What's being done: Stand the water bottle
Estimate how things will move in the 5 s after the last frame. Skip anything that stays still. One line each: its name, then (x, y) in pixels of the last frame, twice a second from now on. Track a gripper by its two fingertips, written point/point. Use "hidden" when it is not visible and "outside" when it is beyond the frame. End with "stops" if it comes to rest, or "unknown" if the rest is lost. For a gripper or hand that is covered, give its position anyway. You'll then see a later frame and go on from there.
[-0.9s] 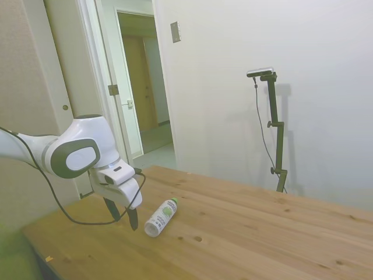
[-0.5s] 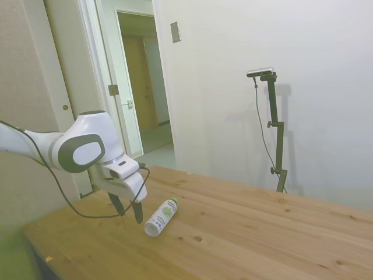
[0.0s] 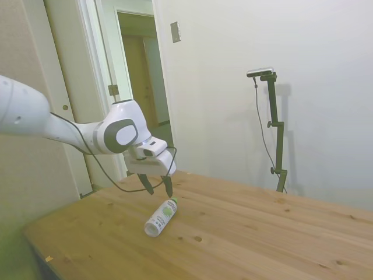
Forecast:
white bottle with green cap: (161, 218) (161, 218) (161, 218) (161, 218) (161, 218) (161, 215) (161, 212) (170, 200) (180, 191) (187, 188) (199, 182)
robot gripper: (152, 194)/(170, 197) (170, 196)/(188, 198) (168, 200)/(185, 203) (166, 203)/(183, 206) (167, 206)/(181, 209) (170, 203)/(180, 207) (173, 198)/(181, 203) (184, 183)/(188, 185) (192, 170)/(195, 173) (198, 166)/(200, 169) (205, 159)/(209, 163)

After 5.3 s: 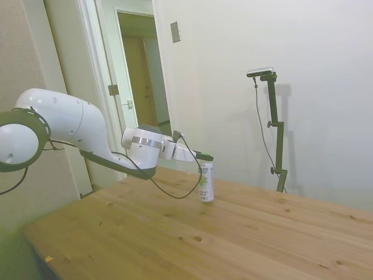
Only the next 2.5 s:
robot gripper: (210, 155)/(213, 159) (212, 157)/(216, 162) (212, 157)/(216, 161) (210, 155)/(215, 161) (193, 157)/(200, 164) (156, 174)/(167, 180)

